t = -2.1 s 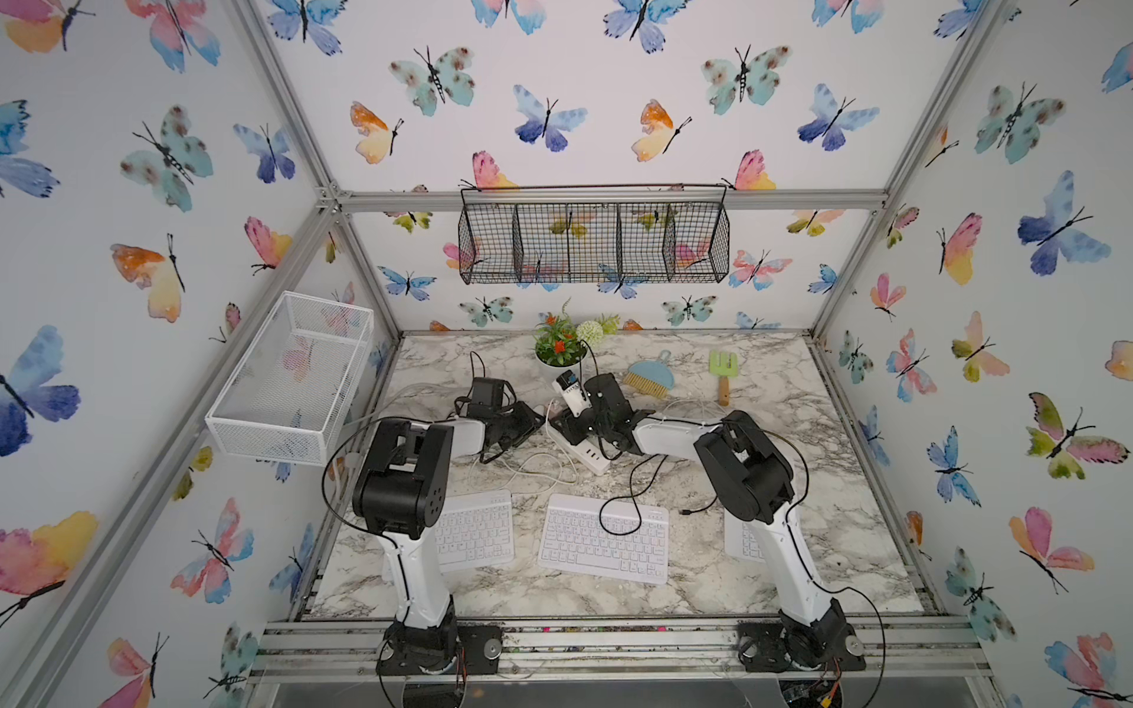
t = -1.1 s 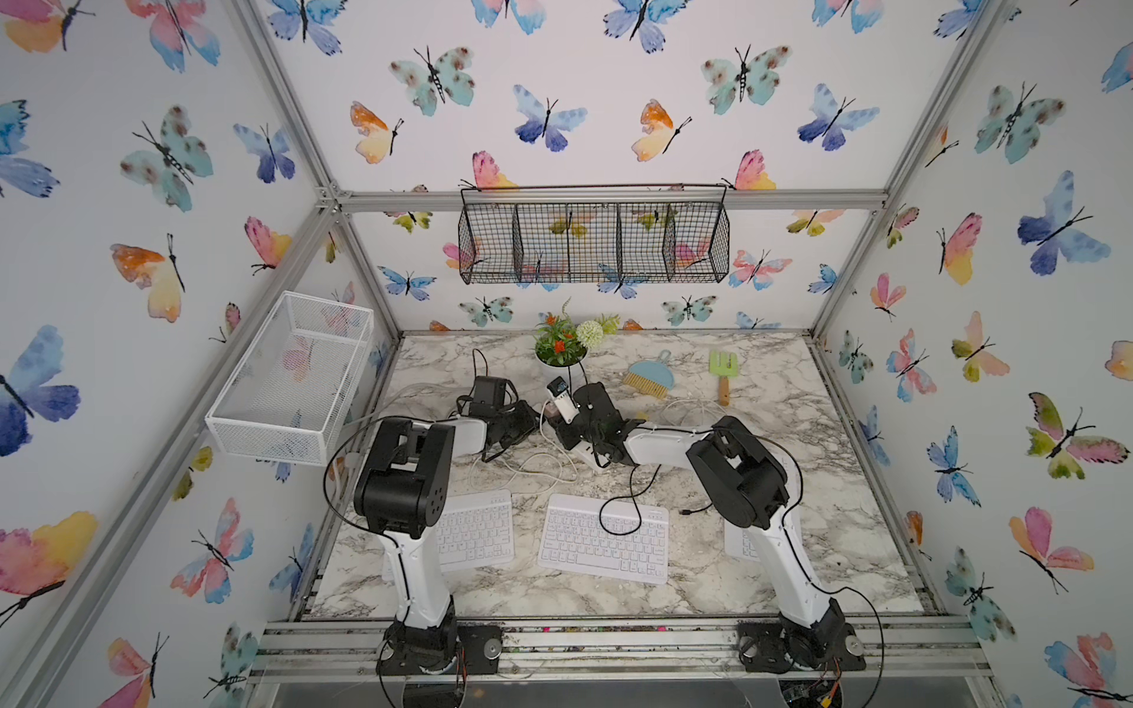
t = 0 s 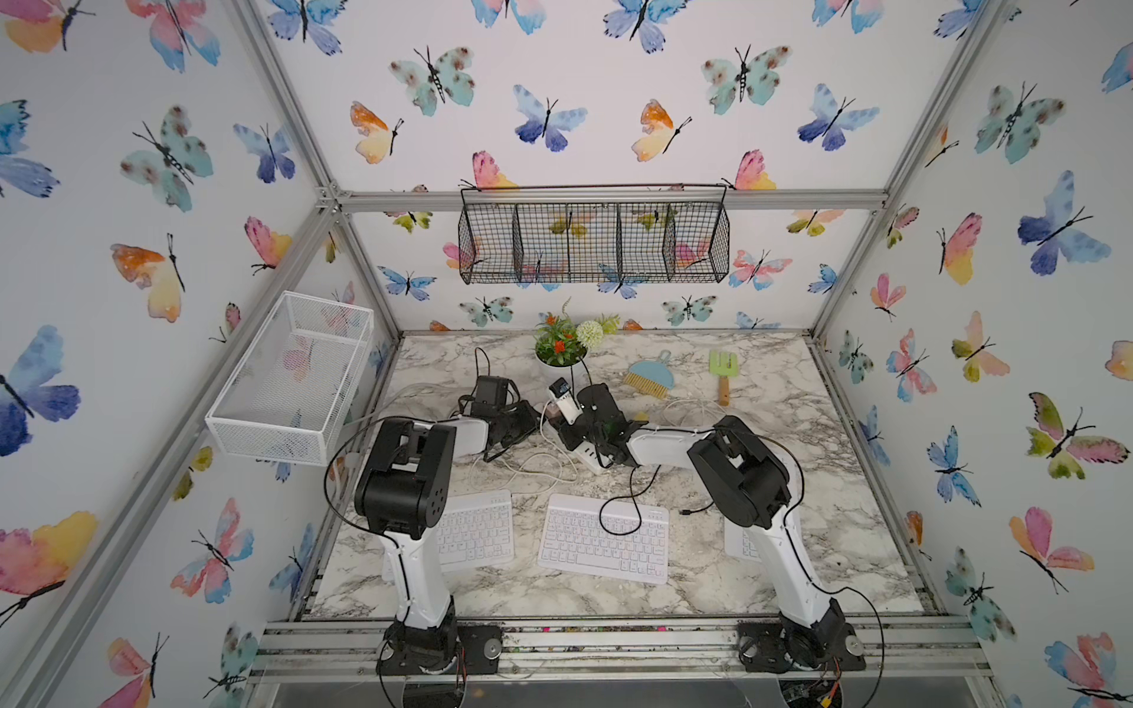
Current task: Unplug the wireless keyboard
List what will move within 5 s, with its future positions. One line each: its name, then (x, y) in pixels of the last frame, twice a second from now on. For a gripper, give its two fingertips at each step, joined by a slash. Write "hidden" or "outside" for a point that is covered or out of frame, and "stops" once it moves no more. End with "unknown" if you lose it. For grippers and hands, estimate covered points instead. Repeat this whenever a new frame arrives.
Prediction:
pink charger block: (551, 412) (551, 412) (548, 409) (546, 405) (544, 401) (548, 401) (565, 411) (568, 428) (565, 435) stops
robot's left gripper: (536, 428)/(545, 422) (537, 428)/(546, 422) (538, 427)/(547, 422) (540, 427)/(549, 422) (540, 426)/(549, 421) (530, 437)/(541, 431) (519, 431)/(539, 423) (538, 409)/(555, 415) (552, 413)/(563, 426) (563, 419)/(569, 430) (567, 425)/(571, 434)
robot's right gripper: (545, 420)/(553, 413) (546, 420)/(554, 413) (548, 420)/(556, 413) (550, 419)/(557, 413) (531, 402)/(539, 393) (545, 419)/(552, 410) (565, 420)/(572, 412) (569, 444)/(572, 436) stops

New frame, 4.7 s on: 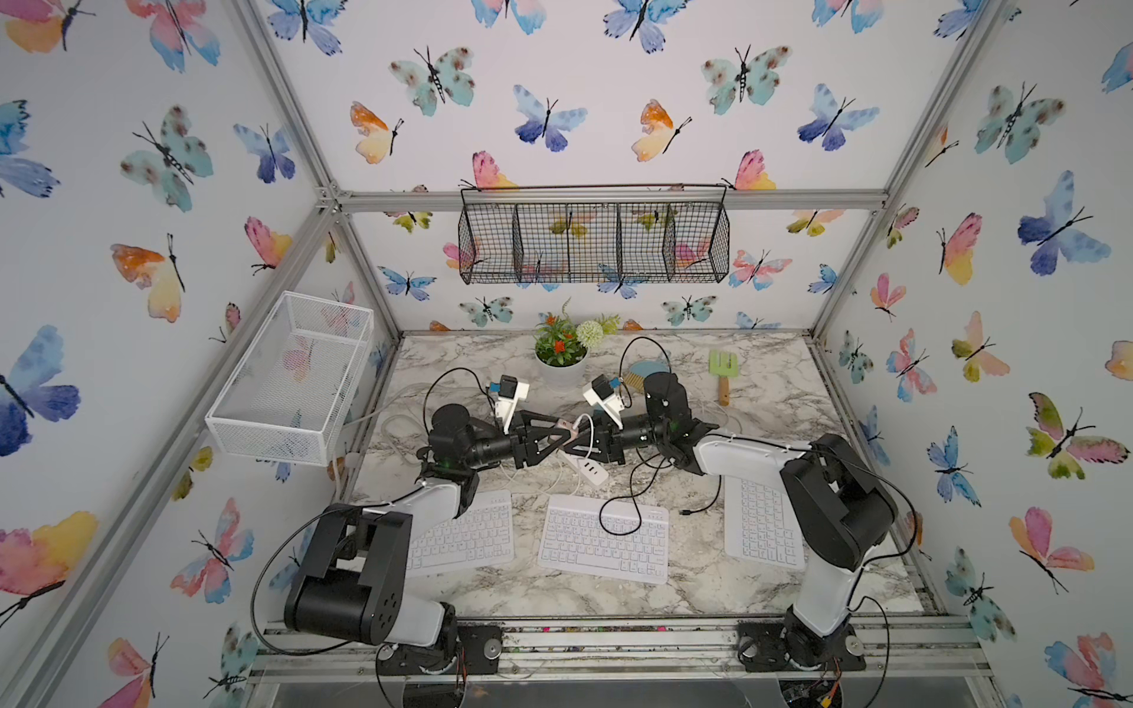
robot's right gripper: (566, 448)/(566, 441) (567, 451)/(566, 443) (570, 450)/(574, 432) (599, 420)/(618, 410) (583, 408)/(596, 408) (570, 418)/(580, 422) (562, 409)/(570, 413) stops

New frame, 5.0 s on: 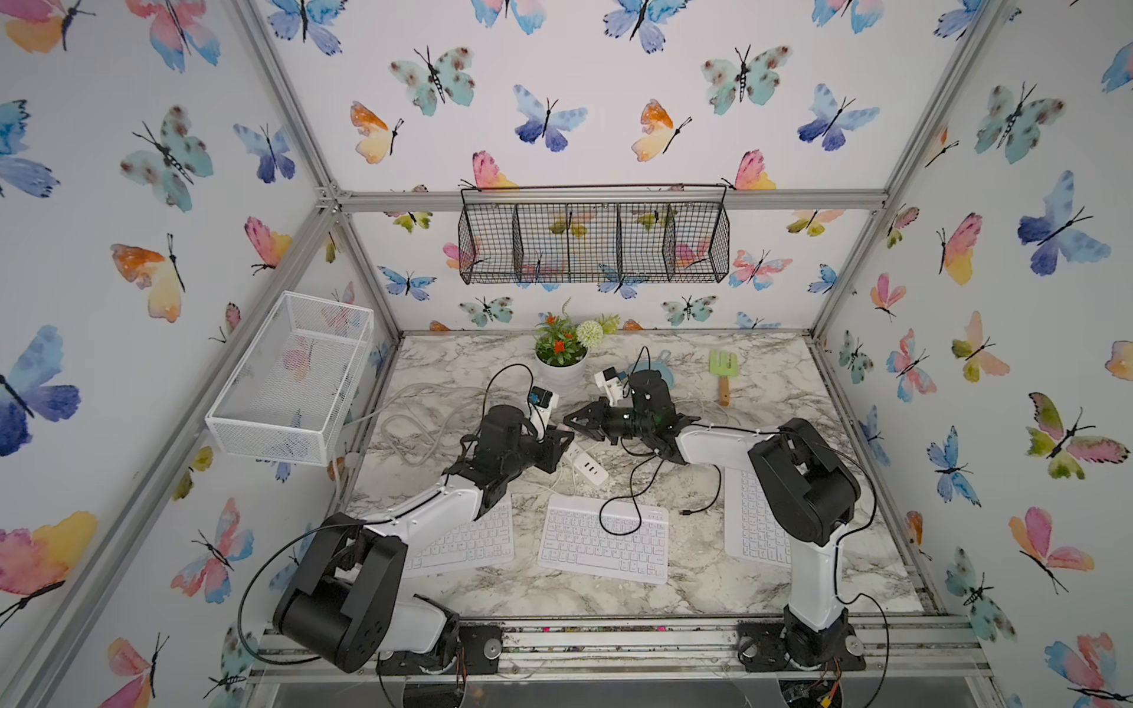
white charging cable: (552, 453) (556, 451) (563, 444) (554, 455) (544, 461) (539, 465) stops
robot's left gripper: (564, 432)/(573, 436) (568, 428)/(578, 430) (559, 449)/(569, 453) (507, 423)/(517, 420) (505, 429)/(514, 425) (507, 430)/(515, 425) (501, 421)/(517, 411) (488, 422)/(515, 407) (471, 437)/(499, 423) (456, 506)/(481, 488) (463, 541)/(489, 523)
robot's right gripper: (566, 416)/(568, 417) (576, 412)/(577, 413) (609, 386)/(610, 388) (591, 405)/(592, 406) (561, 425)/(562, 425) (555, 429)/(557, 430) (552, 430)/(558, 431) (553, 432)/(563, 433) (552, 433)/(562, 424) (540, 469)/(541, 448) (523, 503)/(521, 482)

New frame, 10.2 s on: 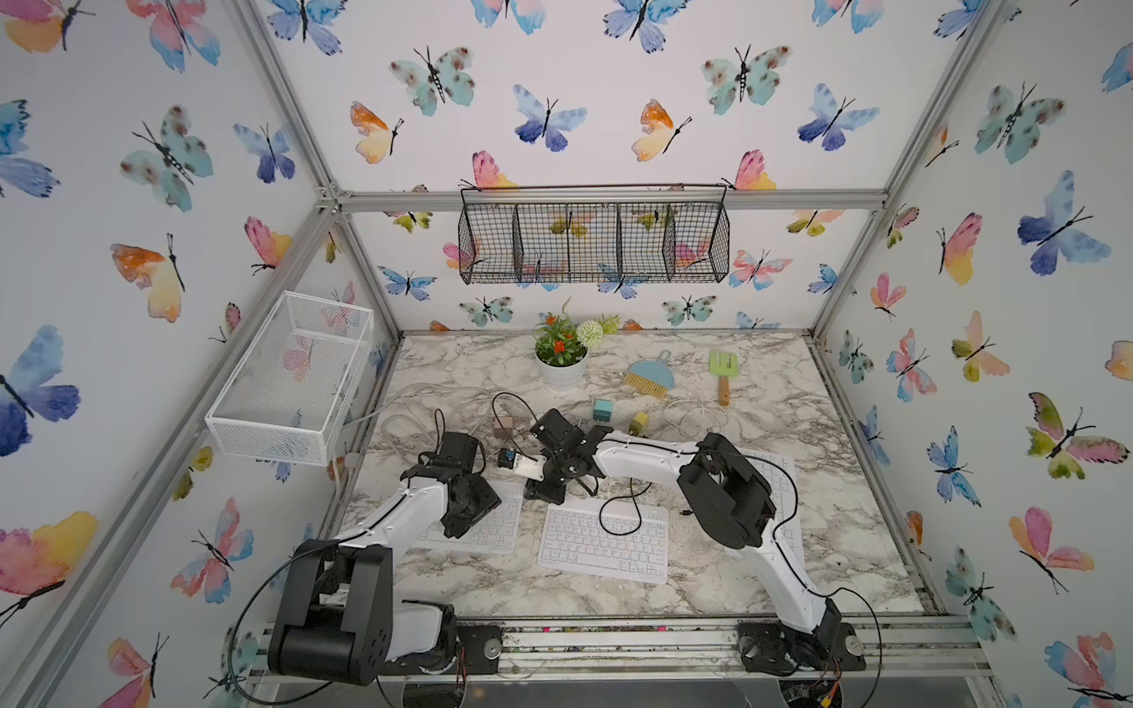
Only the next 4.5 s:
robot's left gripper: (470, 525)/(493, 506) (470, 525)/(493, 507) (468, 527)/(490, 508) (467, 526)/(490, 507) (467, 526)/(490, 507) (464, 510)/(488, 490) (453, 423)/(493, 405) (432, 421)/(475, 410) (435, 448)/(479, 443) (428, 439)/(473, 431)
robot's right gripper: (524, 497)/(526, 487) (528, 490)/(529, 486) (530, 492)/(531, 489) (530, 489)/(531, 485) (546, 486)/(546, 480) (535, 486)/(537, 467) (586, 407)/(615, 377) (720, 387)/(764, 387) (753, 420)/(798, 430) (739, 433)/(782, 436)

